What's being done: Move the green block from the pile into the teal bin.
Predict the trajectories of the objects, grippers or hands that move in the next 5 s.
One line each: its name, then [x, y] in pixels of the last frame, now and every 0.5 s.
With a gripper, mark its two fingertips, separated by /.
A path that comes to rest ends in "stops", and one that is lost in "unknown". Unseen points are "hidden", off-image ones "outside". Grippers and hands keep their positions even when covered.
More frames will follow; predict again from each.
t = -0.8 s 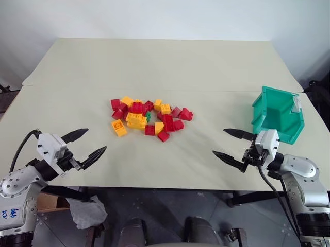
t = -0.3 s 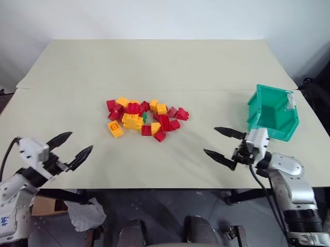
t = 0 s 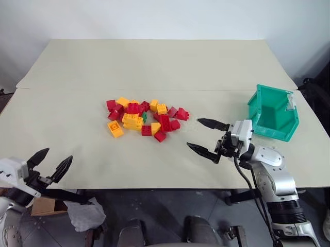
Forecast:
green block: [142, 117] [143, 117] [145, 114] [146, 113] [146, 114] [146, 114] [144, 114] [145, 114] [146, 114] [146, 114] [149, 113]
long yellow block: [130, 119] [131, 119] [129, 117] [124, 113] [122, 112] [119, 111] [114, 110] stops
small red block: [111, 105] [112, 105] hidden [116, 103] [116, 103] [115, 103] [102, 110] [103, 110] hidden hidden hidden
small red block: [133, 109] [133, 108] [133, 100] [130, 94] [129, 92] [129, 93] [127, 93] [127, 92] hidden hidden [128, 92]
left gripper: [49, 148]/[72, 155] [108, 140]/[115, 143] [137, 118]/[137, 120] [138, 107]/[137, 109] [145, 106]/[144, 108] [146, 102]/[146, 104] [116, 105]/[120, 110] [83, 122]/[95, 134] [94, 123]/[107, 138] [131, 109]/[140, 125] [148, 105]/[153, 117]
right gripper: [196, 119]/[187, 143] [212, 125]/[201, 147] [220, 126]/[207, 147] [219, 125]/[204, 146] [218, 125]/[203, 146] [218, 124]/[202, 145] [218, 123]/[203, 145] [215, 122]/[201, 145] [214, 123]/[201, 146] [217, 124]/[202, 146] [219, 124]/[203, 145]

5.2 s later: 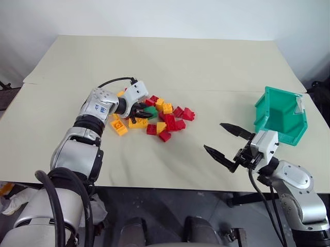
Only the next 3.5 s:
green block: [151, 112] [210, 117] [222, 151] [216, 141] [218, 142] [221, 143] [279, 118] [277, 117]
small red block: hidden [110, 108] [107, 109] [103, 110] [105, 110] [107, 109] [105, 109] [104, 109]
left gripper: [151, 107]/[153, 115] [212, 108]/[210, 121] [225, 146]/[222, 155] [212, 115]/[211, 138] [167, 120]/[169, 143] [135, 132]/[141, 155] [144, 119]/[153, 141] [147, 115]/[156, 137]
right gripper: [220, 123]/[204, 145] [254, 136]/[231, 156] [278, 162]/[251, 175] [283, 163]/[257, 180] [256, 150]/[239, 164] [227, 139]/[218, 149] [284, 112]/[268, 116] [297, 98]/[273, 105]

